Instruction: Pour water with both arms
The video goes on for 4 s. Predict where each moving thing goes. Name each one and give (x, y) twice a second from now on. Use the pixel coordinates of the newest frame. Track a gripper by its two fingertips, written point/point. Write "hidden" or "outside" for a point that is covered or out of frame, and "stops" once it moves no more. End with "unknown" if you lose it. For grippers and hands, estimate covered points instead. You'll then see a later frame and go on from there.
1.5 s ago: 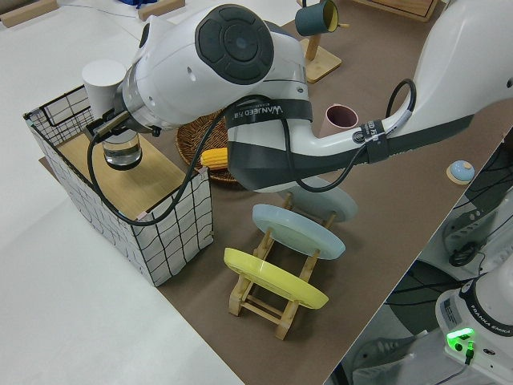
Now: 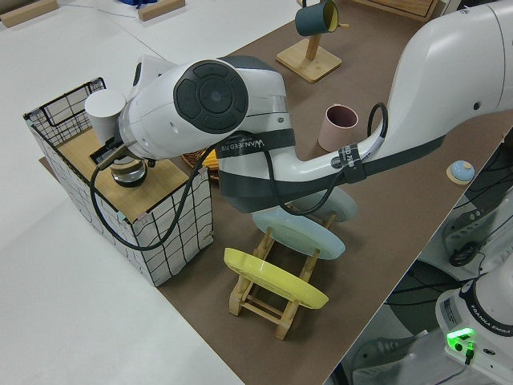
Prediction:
robot's left gripper: (131, 136)/(104, 156) (138, 133)/(97, 161) (148, 137)/(109, 167) (170, 136)/(128, 167) (204, 109)/(163, 142) (259, 67)/(222, 94) (303, 46)/(274, 70) (328, 31)/(304, 49) (339, 26)/(317, 43)

